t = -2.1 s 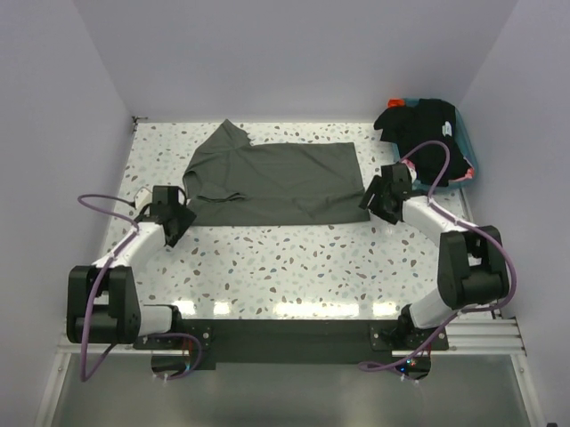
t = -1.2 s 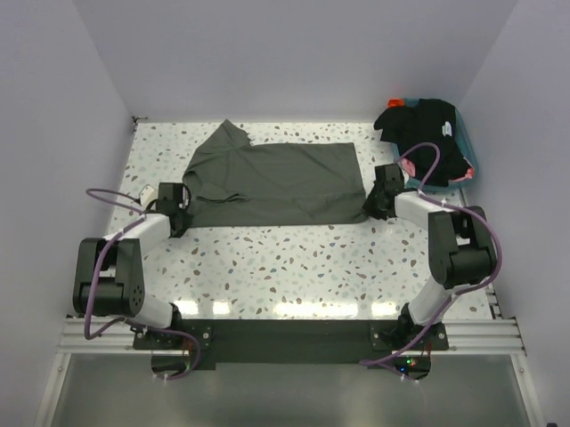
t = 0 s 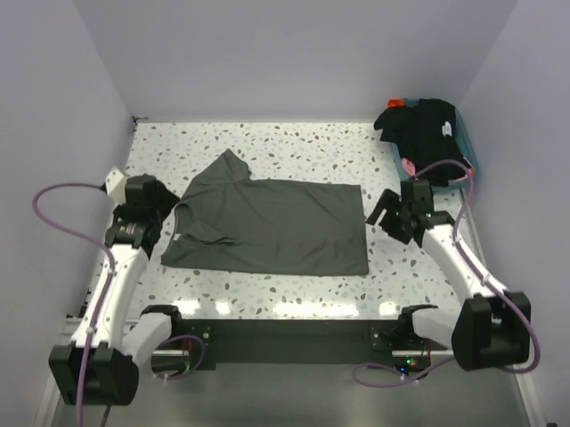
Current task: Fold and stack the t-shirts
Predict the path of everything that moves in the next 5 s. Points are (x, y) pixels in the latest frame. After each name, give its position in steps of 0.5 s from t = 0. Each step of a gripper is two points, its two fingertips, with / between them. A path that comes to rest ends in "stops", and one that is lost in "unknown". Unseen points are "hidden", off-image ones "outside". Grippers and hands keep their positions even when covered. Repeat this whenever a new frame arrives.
robot's left gripper: (152, 215)/(169, 196) (202, 146)/(224, 144) (214, 148)/(233, 151) (222, 154)/(231, 156) (225, 145)/(225, 145) (225, 141)/(225, 141) (224, 136)/(224, 136) (216, 137)/(216, 137) (204, 165)/(204, 165) (197, 196)/(197, 196) (185, 203)/(199, 194)
robot's right gripper: (367, 221)/(388, 233) (348, 169)/(367, 175) (345, 180)/(362, 186) (347, 179)/(363, 184) (348, 181)/(364, 185) (355, 183)/(357, 184) (354, 177)/(354, 177) (358, 181)/(358, 181) (363, 185)/(363, 185) (366, 203)/(366, 203) (360, 206)/(375, 212)

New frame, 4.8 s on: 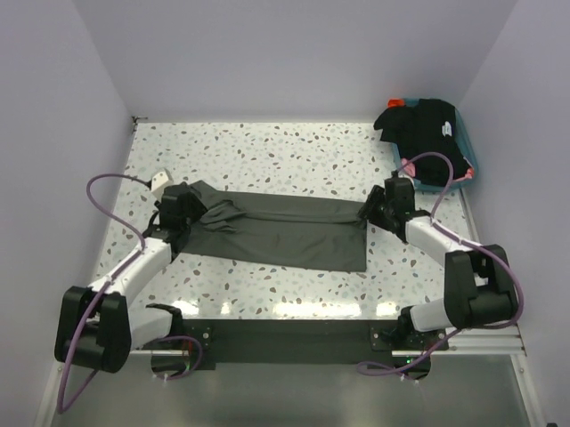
robot's left gripper: (187, 209)/(199, 201) (201, 193)/(214, 186) (223, 190)/(228, 188) (227, 206)/(227, 206) (223, 214)/(223, 214) (218, 211)/(229, 208) (225, 206)/(235, 201) (223, 211)/(232, 207) (229, 206)/(229, 206) (224, 207)/(224, 207) (224, 215)/(224, 215)
robot's right gripper: (360, 212)/(372, 218) (349, 196)/(364, 201) (348, 207)/(361, 210) (353, 214)/(360, 215) (353, 216)/(362, 219) (350, 212)/(365, 216) (350, 212)/(365, 216) (350, 212)/(365, 216) (351, 212)/(365, 216) (353, 214)/(367, 217) (355, 222)/(367, 225)

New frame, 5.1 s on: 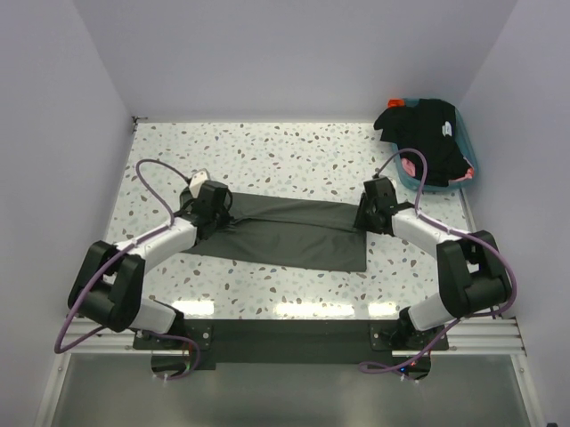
dark gray t-shirt: (271, 230) (271, 230) (271, 230) (271, 230) (271, 230) (271, 230) (272, 231) (272, 231) (269, 224) (256, 219) (256, 219)
robot's left gripper: (224, 216)/(224, 216) (225, 216)/(225, 216) (226, 213)/(226, 213) (226, 213)/(226, 213) (226, 214)/(226, 214) (226, 214)/(226, 214) (216, 220)/(229, 215) (211, 214)/(214, 212) (219, 192)/(221, 191) (260, 155)/(279, 155) (247, 124)/(264, 120)
robot's right gripper: (357, 224)/(366, 226) (362, 225)/(362, 225) (361, 221)/(369, 223) (357, 226)/(365, 229) (361, 228)/(361, 228) (366, 224)/(366, 224) (361, 225)/(380, 229) (343, 215)/(360, 216) (339, 236)/(354, 238) (265, 272)/(282, 271) (279, 255)/(304, 252)

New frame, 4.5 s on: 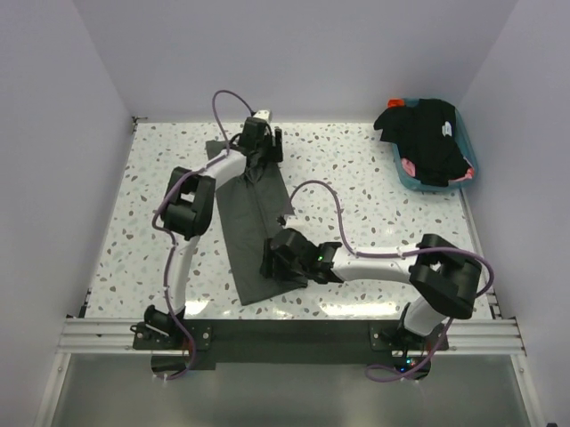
dark gray t-shirt: (256, 219) (256, 219) (256, 219) (256, 219) (256, 219) (256, 219) (256, 220) (256, 222) (258, 217) (259, 209) (260, 201)
robot's left gripper: (261, 154)/(281, 154) (244, 126)/(260, 122) (233, 252)/(245, 247) (232, 284)/(245, 278) (239, 284)/(244, 281) (234, 292)/(250, 284) (241, 298)/(251, 294) (252, 304)/(252, 304) (244, 306)/(244, 306) (239, 236)/(239, 236) (235, 202)/(235, 202)
robot's right gripper: (262, 269)/(280, 268) (281, 255)/(306, 252) (299, 271)/(314, 268) (301, 276)/(308, 274) (305, 279)/(317, 277) (305, 284)/(319, 281) (304, 286)/(314, 284) (308, 288)/(308, 288) (315, 305)/(316, 304) (277, 224)/(278, 223) (277, 187)/(277, 187)

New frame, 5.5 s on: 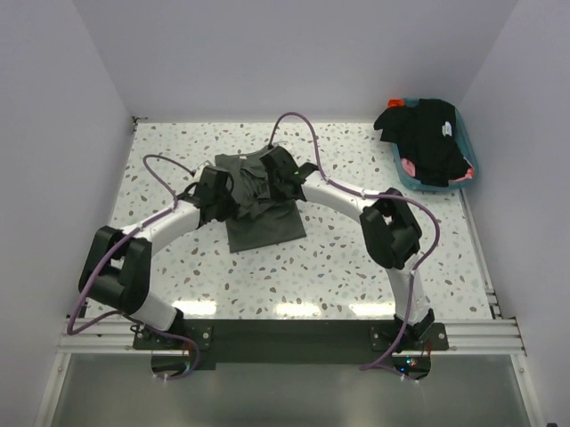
dark gray t-shirt: (260, 201) (260, 201) (260, 201) (260, 201) (260, 201) (260, 201) (260, 201) (261, 201) (261, 201) (262, 203) (264, 213)
robot's left gripper: (237, 209)/(237, 209) (216, 208)/(234, 193) (238, 227)/(242, 225) (246, 208)/(249, 206) (237, 190)/(245, 185) (232, 184)/(243, 176) (243, 209)/(247, 207) (238, 194)/(244, 190) (232, 190)/(235, 188) (230, 192)/(232, 191) (232, 214)/(234, 213)
robot's right gripper: (278, 194)/(278, 194) (275, 190)/(295, 188) (273, 206)/(287, 203) (264, 208)/(277, 205) (259, 193)/(272, 190) (266, 190)/(282, 187) (262, 180)/(279, 177) (272, 185)/(295, 183) (277, 179)/(287, 178) (273, 184)/(286, 184) (296, 211)/(312, 212)

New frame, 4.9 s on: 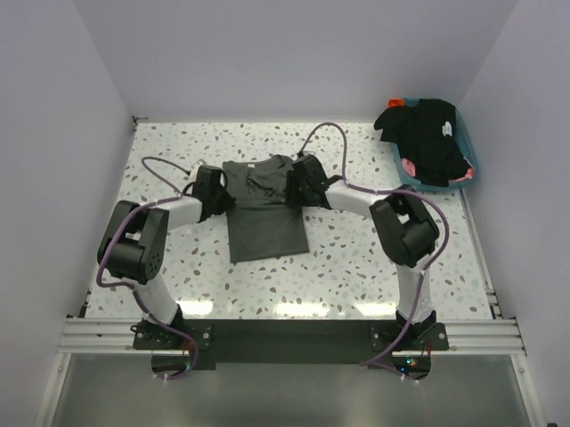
dark gray t-shirt: (265, 210) (262, 220) (262, 223) (262, 223) (262, 223) (262, 223) (262, 223) (262, 223) (262, 223) (272, 232) (281, 233)
robot's left gripper: (231, 204)/(233, 202) (227, 220)/(233, 216) (223, 208)/(233, 203) (229, 252)/(241, 248) (224, 251)/(239, 244) (230, 279)/(245, 271) (236, 276)/(247, 268) (227, 280)/(244, 269) (230, 278)/(242, 271) (246, 275)/(246, 275) (259, 272)/(259, 272)
robot's right gripper: (287, 201)/(301, 201) (301, 217)/(318, 217) (289, 205)/(299, 205) (283, 200)/(302, 199) (296, 214)/(324, 213) (309, 250)/(331, 249) (302, 253)/(318, 253) (304, 257)/(320, 257) (300, 256)/(315, 256) (317, 260)/(317, 260) (335, 268)/(335, 268)

